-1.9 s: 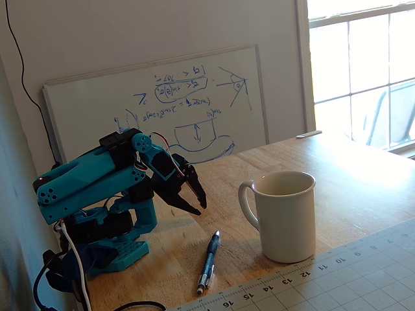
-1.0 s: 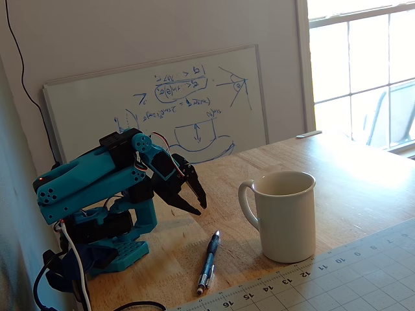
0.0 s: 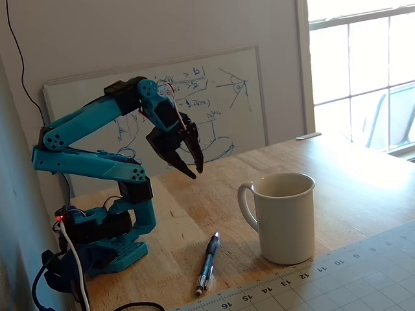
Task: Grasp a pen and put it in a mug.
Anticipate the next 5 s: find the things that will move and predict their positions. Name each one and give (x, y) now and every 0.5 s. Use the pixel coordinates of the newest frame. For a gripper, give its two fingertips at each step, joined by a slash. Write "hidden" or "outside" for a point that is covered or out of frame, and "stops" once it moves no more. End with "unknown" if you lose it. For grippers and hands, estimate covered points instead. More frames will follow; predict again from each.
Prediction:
blue pen: (209, 262) (209, 262) (209, 262) (209, 262) (209, 262) (209, 262) (209, 262) (209, 262) (209, 262) (207, 262) (193, 264)
black robot gripper: (195, 178)/(200, 173) (187, 149)/(193, 144) (197, 159)/(203, 154) (207, 168)/(214, 165) (201, 195)/(220, 193) (214, 222)/(240, 223) (210, 235)/(241, 235) (193, 249)/(224, 252) (187, 252)/(218, 257) (190, 255)/(215, 259) (193, 257)/(202, 259)

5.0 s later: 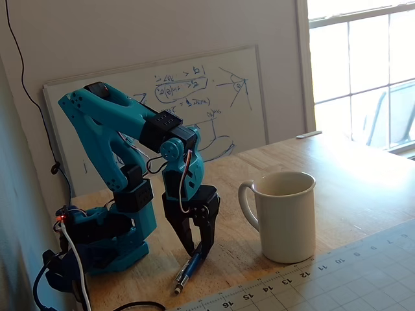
blue pen: (193, 264) (206, 249) (214, 233) (213, 216) (212, 165) (211, 115) (224, 88) (258, 96) (292, 105) (304, 125) (287, 155)
black robot gripper: (193, 257)/(202, 259) (205, 244)/(214, 244) (209, 230)/(219, 228) (204, 216)/(213, 210) (207, 162)/(214, 158) (210, 109)/(215, 107) (226, 80)/(229, 79) (260, 88)/(263, 88) (295, 96)/(298, 97) (308, 118)/(311, 119) (291, 149)/(294, 151)

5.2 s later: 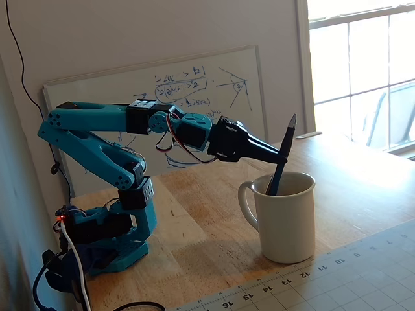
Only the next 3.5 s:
blue pen: (281, 165) (296, 200) stops
black robot gripper: (284, 159)/(287, 161) (286, 137)/(290, 138) (272, 114)/(279, 101) (257, 125)/(259, 113) (238, 164)/(241, 155) (225, 186)/(228, 179) (212, 204)/(217, 197) (202, 218)/(207, 212)

